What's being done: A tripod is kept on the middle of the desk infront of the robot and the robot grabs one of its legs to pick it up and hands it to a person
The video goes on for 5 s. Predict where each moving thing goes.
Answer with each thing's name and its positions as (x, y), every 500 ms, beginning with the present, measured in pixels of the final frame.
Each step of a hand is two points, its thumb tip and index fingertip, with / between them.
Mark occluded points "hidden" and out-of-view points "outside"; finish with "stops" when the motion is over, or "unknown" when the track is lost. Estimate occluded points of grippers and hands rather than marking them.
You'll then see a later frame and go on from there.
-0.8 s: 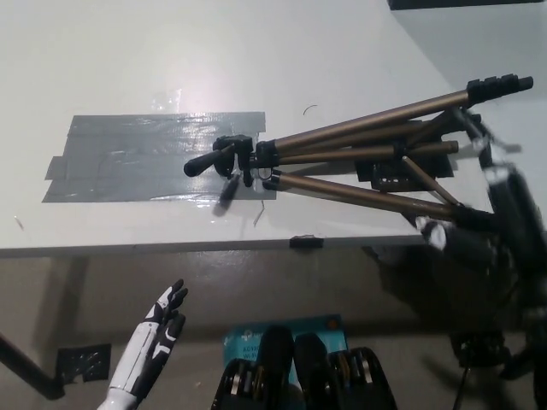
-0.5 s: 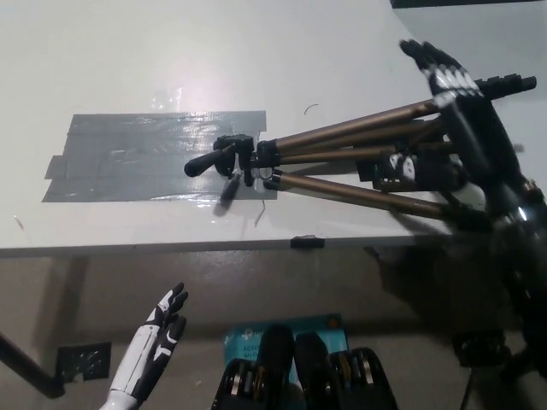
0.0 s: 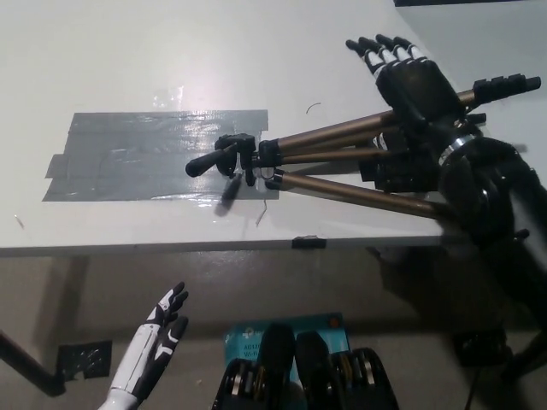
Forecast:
bronze and black tripod: (362, 155) (362, 149) (362, 147) (359, 144) (311, 130) (297, 124) (304, 118) (292, 87) (279, 65) hidden hidden
left robot hand: (185, 318)/(182, 283) (187, 307)/(184, 272) (190, 303)/(187, 270) (194, 298)/(191, 265) (200, 296)/(197, 264) (203, 295)/(200, 262) (206, 289)/(204, 255) (209, 283)/(206, 251) (209, 283)/(206, 251) (209, 284)/(206, 253) (209, 289)/(205, 259)
right robot hand: (367, 142)/(347, 43) (374, 142)/(344, 65) (378, 134)/(359, 82) (377, 125)/(367, 93) (329, 102)/(317, 69) (310, 87)/(297, 53) (316, 80)/(293, 34) (310, 81)/(281, 16) (302, 101)/(273, 20) (315, 135)/(286, 32) (373, 259)/(383, 167)
human hand: outside outside outside outside outside (219, 67)/(246, 150) (245, 82)/(261, 126) (251, 62)/(260, 80) (239, 34)/(250, 53) outside outside

